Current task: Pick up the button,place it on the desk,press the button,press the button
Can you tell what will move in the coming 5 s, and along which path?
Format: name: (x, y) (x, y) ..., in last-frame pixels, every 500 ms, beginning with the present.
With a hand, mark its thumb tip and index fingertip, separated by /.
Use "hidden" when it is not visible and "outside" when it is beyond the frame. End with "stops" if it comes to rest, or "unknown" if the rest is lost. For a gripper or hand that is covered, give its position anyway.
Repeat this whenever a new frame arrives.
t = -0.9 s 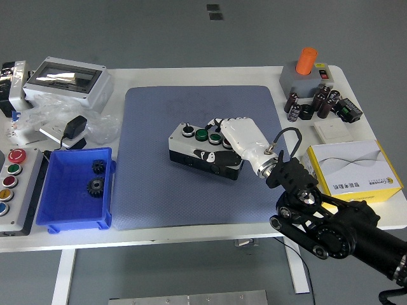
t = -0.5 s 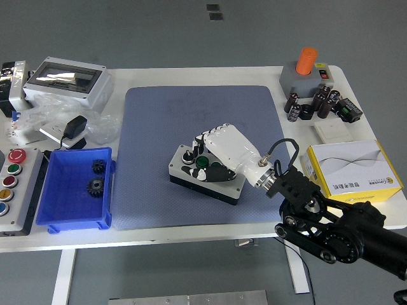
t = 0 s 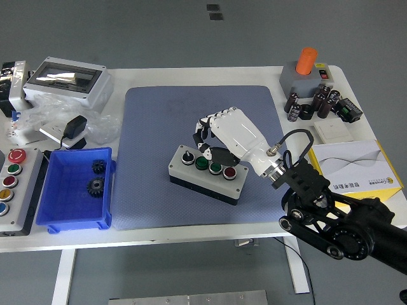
grey push-button control box: (208, 175) (208, 175) (208, 175) (208, 175) (208, 174) (209, 172) (212, 165) stops
white five-fingered robot hand: (195, 136)/(200, 141) (209, 144)/(215, 147) (213, 172)/(215, 120) (215, 188)/(219, 132) (221, 195)/(226, 142) (224, 190)/(230, 139) (229, 172)/(234, 121) (220, 152)/(219, 98) (225, 151)/(214, 120) (226, 154)/(217, 140) (228, 155)/(219, 151)

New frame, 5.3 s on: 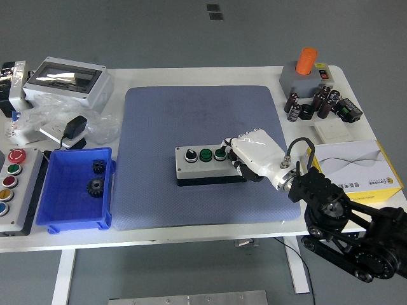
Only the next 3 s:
white five-fingered robot hand: (230, 154)/(221, 151) (225, 133)/(215, 128) (240, 108)/(237, 85) (256, 108)/(275, 59) (288, 100)/(301, 65) (309, 95)/(289, 90) (291, 99)/(270, 101)

